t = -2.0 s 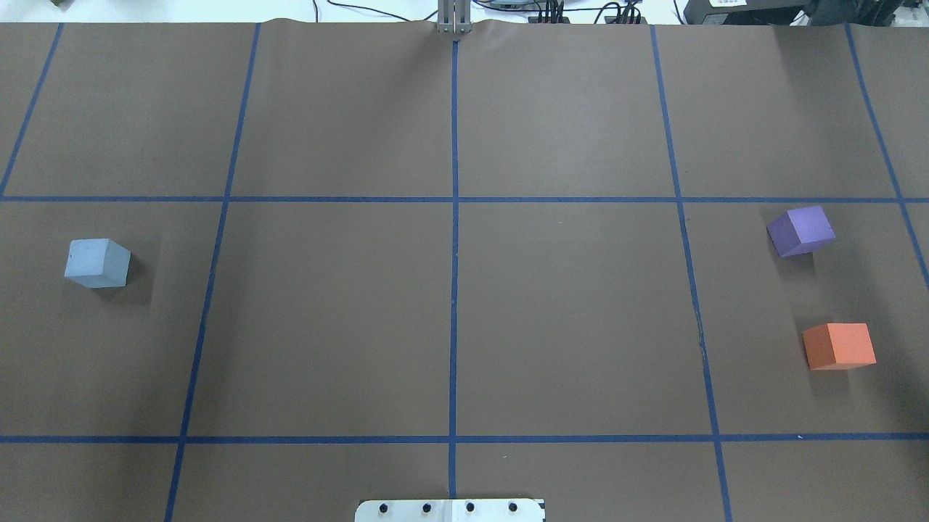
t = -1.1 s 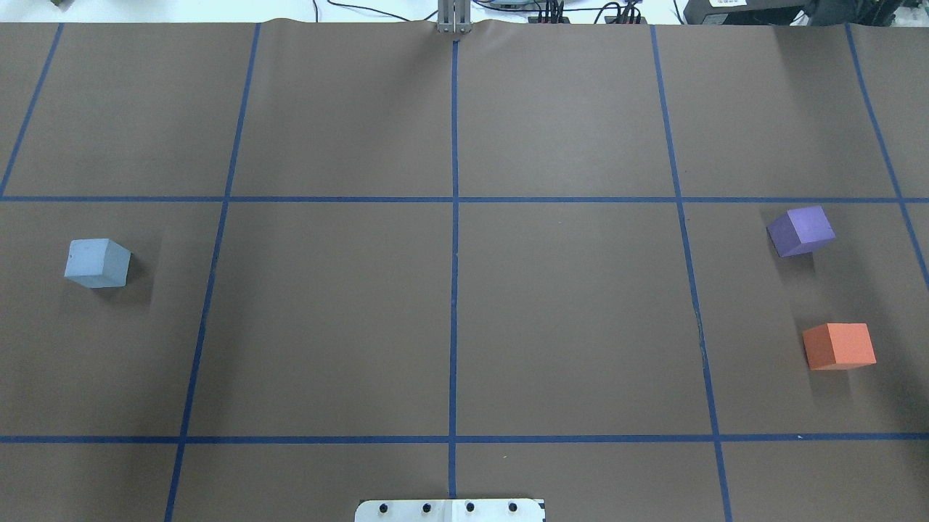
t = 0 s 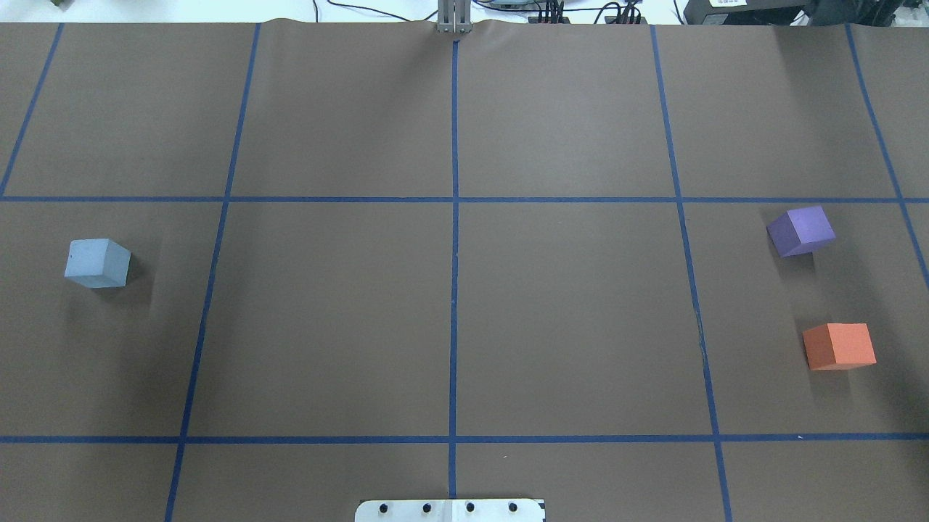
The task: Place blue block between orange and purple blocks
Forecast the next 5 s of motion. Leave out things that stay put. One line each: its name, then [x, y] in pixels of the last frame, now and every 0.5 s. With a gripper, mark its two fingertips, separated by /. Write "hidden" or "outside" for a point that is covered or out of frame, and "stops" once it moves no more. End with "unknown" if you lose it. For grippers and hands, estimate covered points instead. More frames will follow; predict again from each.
light blue block: [97, 262] [97, 262] [97, 262] [97, 262] [99, 262] [108, 259] [183, 231] [326, 230] [440, 253] [451, 263] [449, 264]
robot's left gripper: outside [17, 250]/[70, 247] [54, 263]/[108, 262] [71, 267]/[123, 267] [80, 272]/[126, 276] [108, 260]/[140, 264] [199, 230]/[229, 230] [331, 252]/[364, 251] [428, 266]/[461, 265] [434, 274]/[469, 275] [418, 259]/[472, 261]

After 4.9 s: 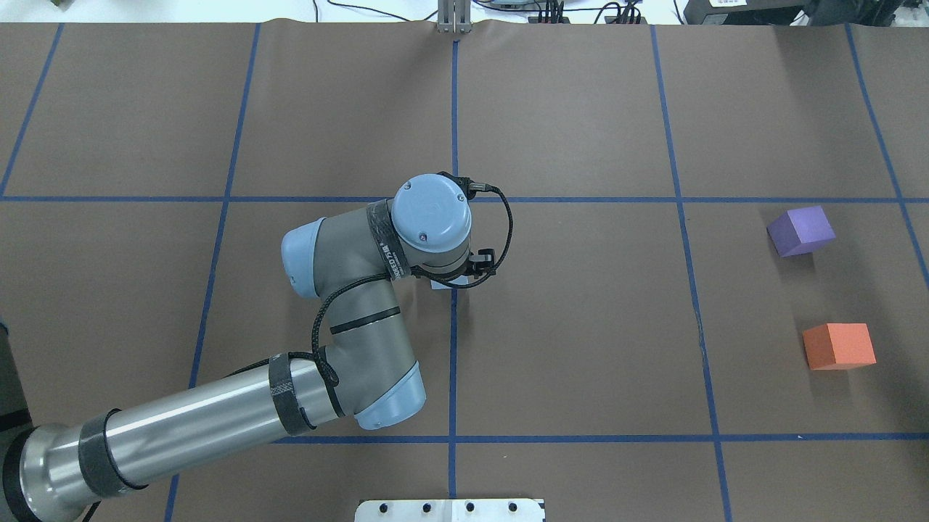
light blue block: [449, 264] [449, 264] [449, 264] [449, 264] [449, 264] [449, 264] [449, 264] [449, 264] [449, 264] [459, 253] [543, 228]
robot's left gripper: [420, 264]/[474, 266] [335, 243]/[395, 256] [136, 214]/[195, 241] outside outside outside outside outside stops
robot's right gripper: outside outside [899, 196]/outside [718, 192]/[777, 191] [549, 231]/[609, 231] [449, 235]/[508, 233] [433, 250]/[488, 247] [429, 266]/[481, 263] [433, 270]/[474, 267] [436, 253]/[469, 251] [520, 231]/[554, 228]

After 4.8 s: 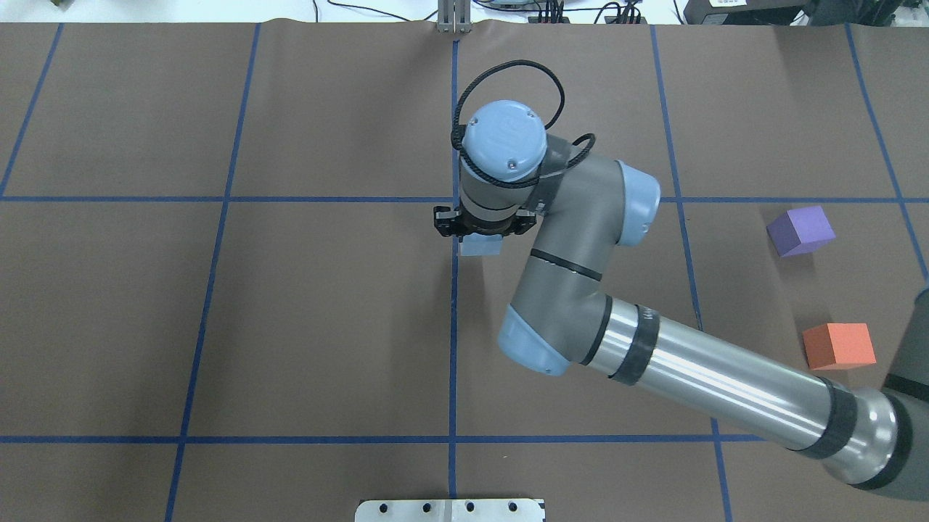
light blue block: [480, 232] [617, 223] [719, 236] [817, 252] [848, 258] [835, 269] [824, 278] [824, 282] [821, 284] [816, 287] [813, 289]
robot's right gripper: [467, 237]/[501, 235] [596, 228]/[631, 223] [742, 234]/[776, 229] [816, 262]/[850, 261] [833, 264]/[868, 264] [817, 273]/[850, 274] [805, 283]/[838, 283] [806, 287]/[839, 287] [804, 287]/[847, 286] [798, 279]/[852, 278] [846, 255]/[900, 250]

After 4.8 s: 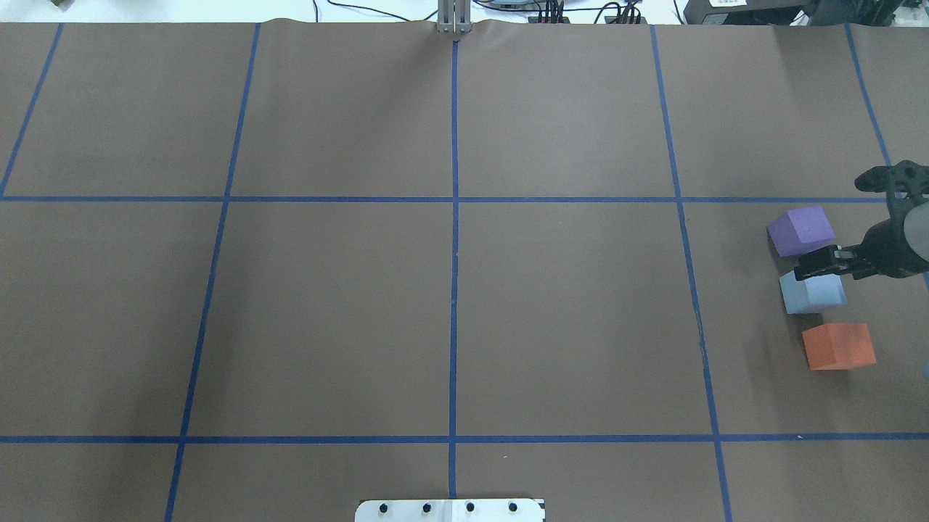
robot's right gripper: [809, 269]/[864, 267] [927, 234]/outside outside outside outside outside outside stops

